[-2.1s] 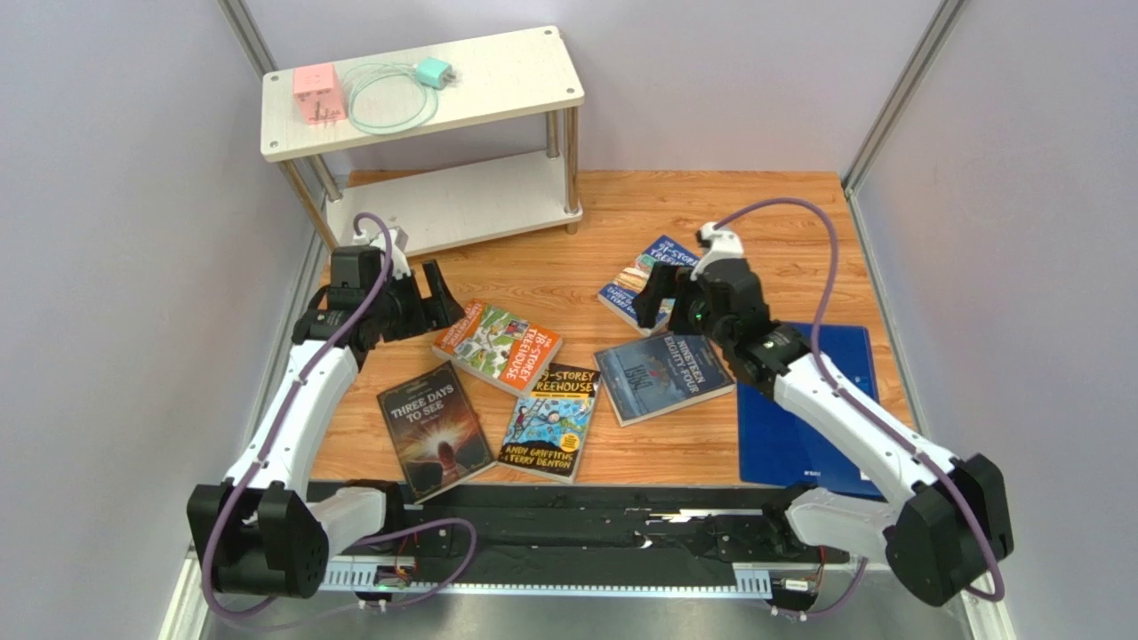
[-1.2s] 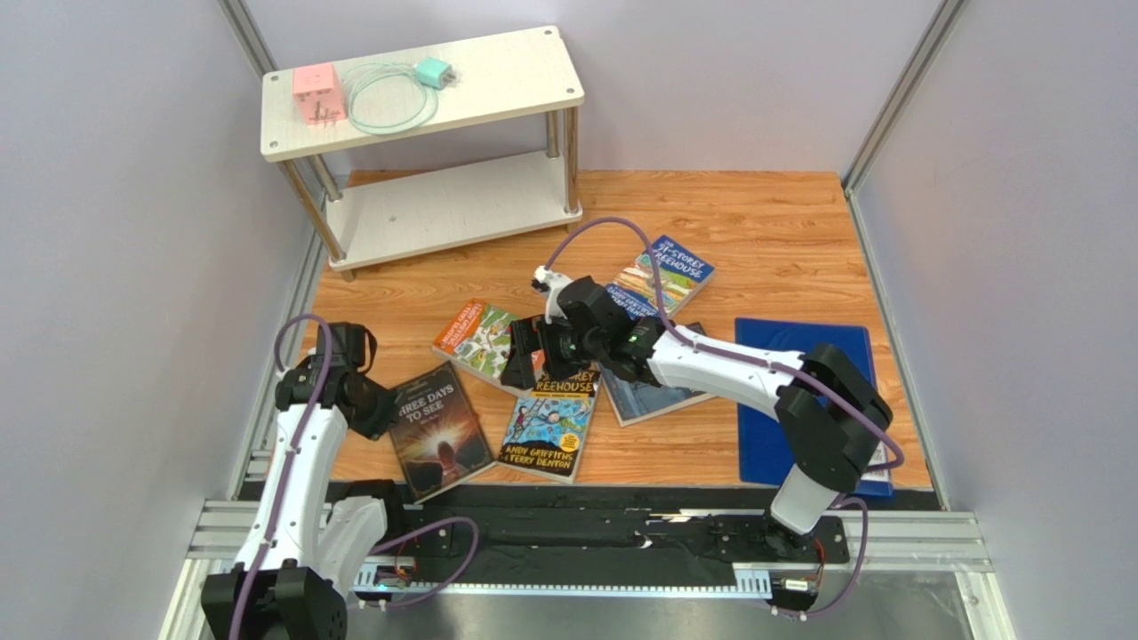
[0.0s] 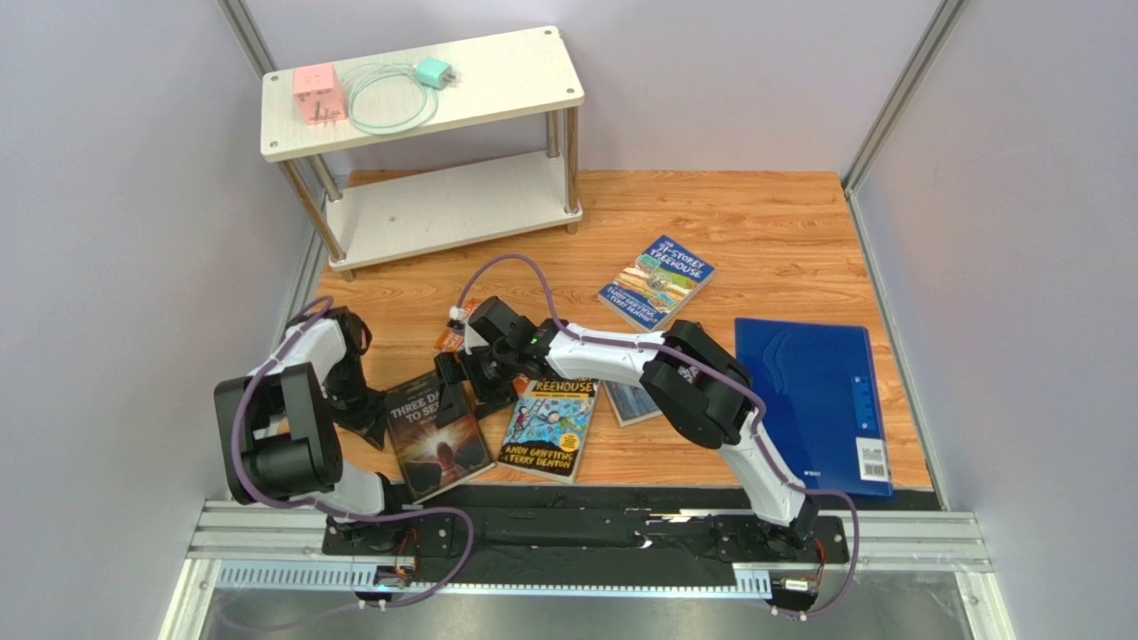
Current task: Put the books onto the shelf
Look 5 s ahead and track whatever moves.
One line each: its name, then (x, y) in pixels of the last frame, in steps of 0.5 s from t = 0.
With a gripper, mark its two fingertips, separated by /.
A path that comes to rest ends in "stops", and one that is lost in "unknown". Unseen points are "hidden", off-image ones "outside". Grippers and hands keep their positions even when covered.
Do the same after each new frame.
dark Three Days to See book: (436, 430) (419, 433) (417, 431) (420, 432) (419, 434) (417, 434) (415, 432) (405, 430) stops
robot's left gripper: (378, 449)/(378, 449) (385, 441)/(385, 441) (389, 437)/(389, 437) (391, 435)/(391, 435) (390, 435)/(390, 435) (390, 434)/(390, 434) (391, 433)/(391, 433) (392, 430)/(392, 430) (391, 423)/(391, 423) (360, 383)/(360, 383) (359, 439)/(359, 439)
robot's right gripper: (440, 424)/(477, 415) (426, 420)/(452, 415) (420, 412)/(440, 408) (430, 421)/(448, 418) (444, 418)/(476, 409) (435, 428)/(457, 420) (430, 426)/(448, 418) (435, 417)/(441, 415) (440, 422)/(440, 422) (474, 359)/(474, 359) (465, 389)/(489, 385)

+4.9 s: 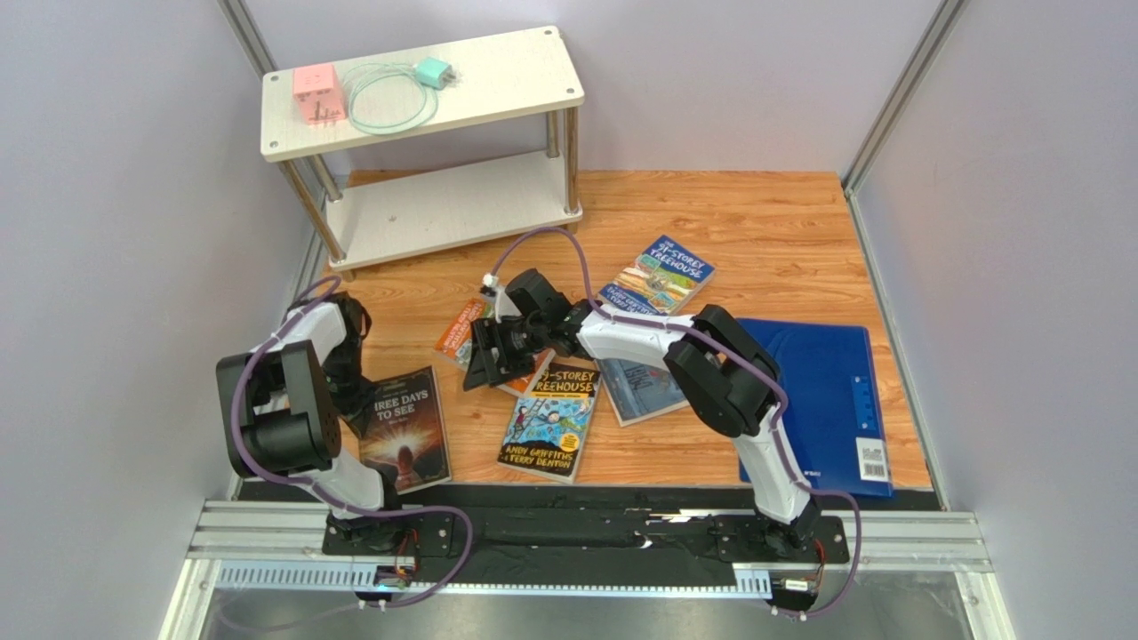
dark Three Days to See book: (404, 432) (404, 432) (402, 430) (402, 430) (402, 430) (402, 430) (402, 430) (402, 428) (405, 426) (437, 387) (474, 318)
orange Treehouse book: (500, 347) (500, 347) (500, 347) (500, 347) (500, 347) (500, 347) (500, 347) (500, 347) (500, 347) (511, 340) (536, 325)
robot's left gripper: (358, 438)/(358, 438) (365, 442)/(365, 442) (384, 432)/(384, 432) (387, 406)/(387, 406) (355, 424)/(355, 424) (366, 434)/(366, 434) (376, 438)/(376, 438) (385, 439)/(385, 439) (385, 439)/(385, 439) (365, 320)/(379, 310) (413, 343)/(434, 324)
robot's right gripper: (467, 387)/(490, 383) (425, 416)/(450, 410) (410, 410)/(434, 403) (420, 413)/(442, 407) (426, 411)/(448, 406) (428, 408)/(447, 405) (409, 401)/(426, 399) (412, 410)/(430, 406) (424, 416)/(424, 416) (459, 360)/(459, 360) (492, 304)/(492, 304)

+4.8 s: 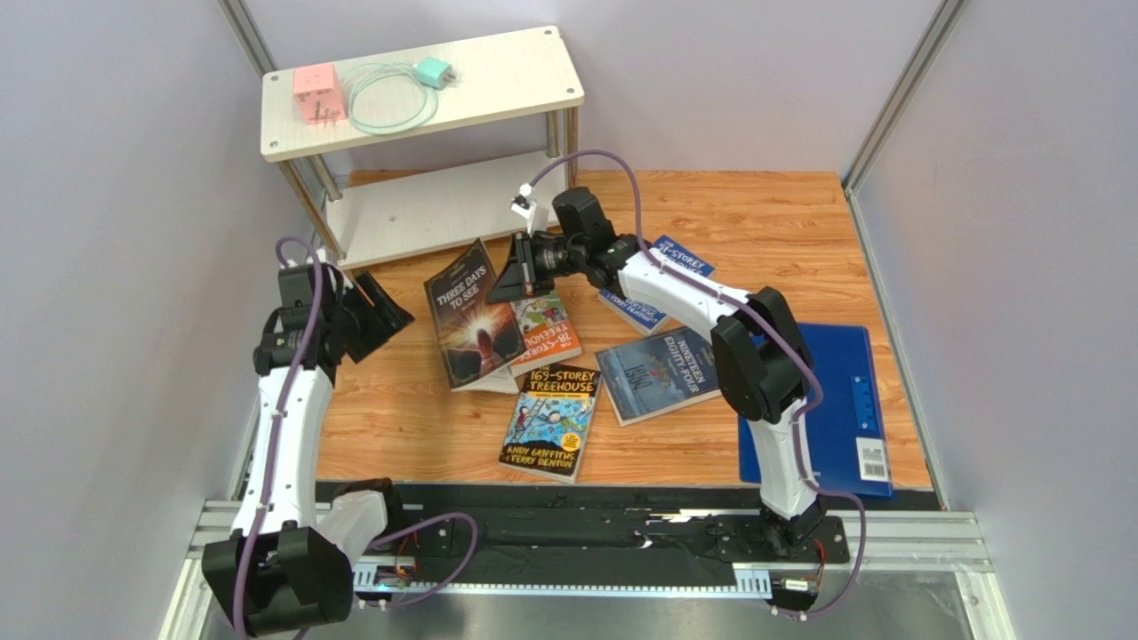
dark Three Days to See book: (475, 316) (473, 322) (491, 321) (488, 282) (496, 277) (519, 284) (545, 287) (552, 274) (555, 252) (544, 253) (511, 240)
robot's left gripper: (387, 337)/(411, 317) (435, 336)/(453, 318) (488, 319)/(488, 319) (471, 259)/(471, 259) (479, 272)/(479, 272) (501, 276)/(501, 276) (538, 282)/(538, 282) (516, 290)/(534, 288) (524, 308)/(524, 308) (522, 308)/(522, 308) (506, 292)/(506, 292)
robot's right gripper: (488, 301)/(488, 301) (489, 307)/(489, 307) (499, 301)/(503, 303) (504, 318)/(527, 322) (539, 314)/(564, 316) (573, 292)/(588, 295) (544, 301)/(558, 300) (553, 279)/(554, 279) (551, 262)/(552, 262) (549, 261)/(562, 264) (578, 265)/(603, 266)

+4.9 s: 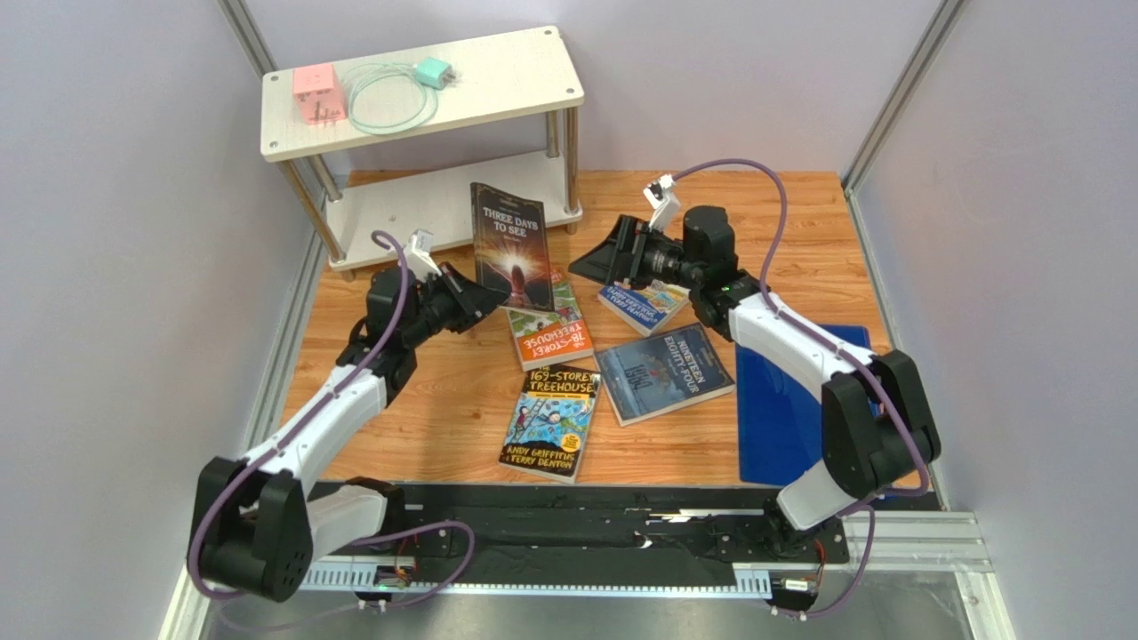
dark Three Days to See book: (512, 249) (509, 210) (514, 186) (518, 171) (518, 180) stops
robot's left gripper: (506, 296)/(506, 296) (502, 251)/(502, 251) (508, 195)/(508, 195) (511, 208)/(511, 207) (512, 210)/(513, 207) (491, 229)/(510, 202) (486, 280)/(510, 253) (498, 325)/(524, 306) (509, 398)/(537, 384) (524, 415)/(552, 403) (531, 420)/(560, 408)
robot's right gripper: (570, 267)/(594, 269) (584, 276)/(611, 275) (592, 288)/(620, 285) (593, 294)/(622, 291) (594, 301)/(623, 299) (595, 305)/(622, 303) (592, 312)/(619, 312) (586, 335)/(614, 342) (566, 405)/(596, 406) (560, 421)/(591, 422) (556, 403)/(587, 400)

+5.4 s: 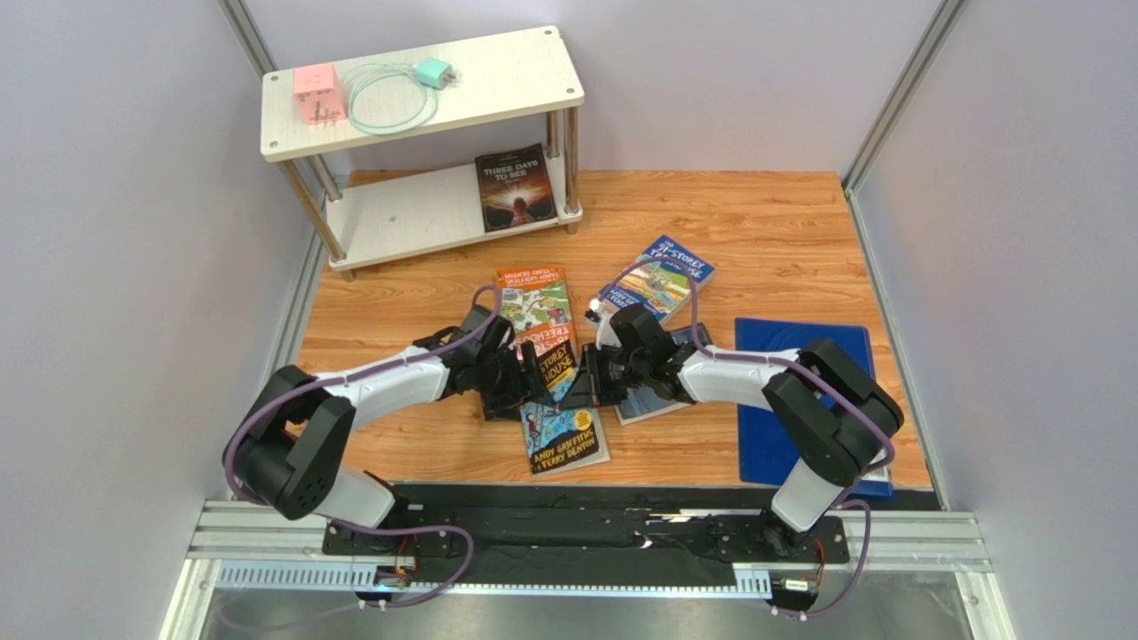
black and yellow Treehouse book: (558, 409) (546, 358) (520, 294) (521, 288) (518, 286) (521, 279) (550, 269) (520, 215) (517, 170) (517, 152) (516, 176)
orange Treehouse book: (537, 316) (516, 292) (509, 286) stops
robot's left gripper: (524, 417)/(555, 405) (486, 378)/(519, 369) (479, 375)/(508, 372) (494, 357)/(520, 359) (478, 345)/(505, 351) (508, 333)/(510, 333) (527, 313)/(530, 313) (505, 245)/(507, 242) (514, 204)/(514, 202) (504, 181)/(504, 178) (506, 201)/(507, 197)
robot's right gripper: (564, 408)/(565, 408) (554, 356)/(556, 356) (530, 292)/(531, 292) (529, 287)/(530, 287) (528, 287)/(529, 287) (531, 283)/(532, 283) (554, 279)/(585, 279) (579, 288)/(610, 287) (587, 295)/(619, 294) (590, 302)/(621, 300) (591, 304)/(623, 302)

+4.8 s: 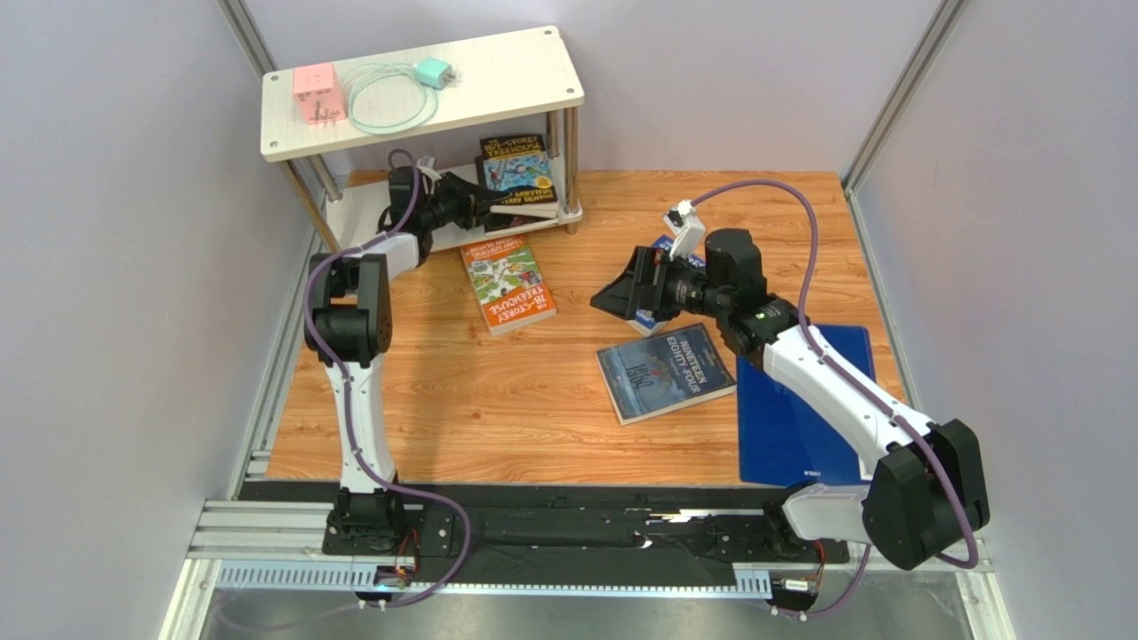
grey-blue Nineteen Eighty-Four book: (665, 373) (665, 373) (665, 373) (665, 373) (665, 373) (663, 372) (659, 371) (654, 374) (661, 363) (650, 369) (639, 336)
robot's left gripper: (506, 199)/(507, 196) (502, 220)/(507, 204) (477, 221)/(493, 195) (516, 276)/(542, 262) (598, 328)/(598, 328) (605, 344)/(605, 344) (613, 365)/(613, 365) (612, 377)/(612, 377) (624, 388)/(624, 388) (585, 373)/(614, 378) (559, 401)/(588, 400)
robot's right gripper: (591, 302)/(623, 300) (591, 310)/(622, 308) (592, 318)/(623, 316) (615, 324)/(649, 331) (659, 366)/(689, 393) (658, 380)/(686, 410) (662, 359)/(694, 382) (659, 348)/(689, 367) (645, 335)/(669, 349) (648, 356)/(649, 356) (641, 321)/(641, 321)

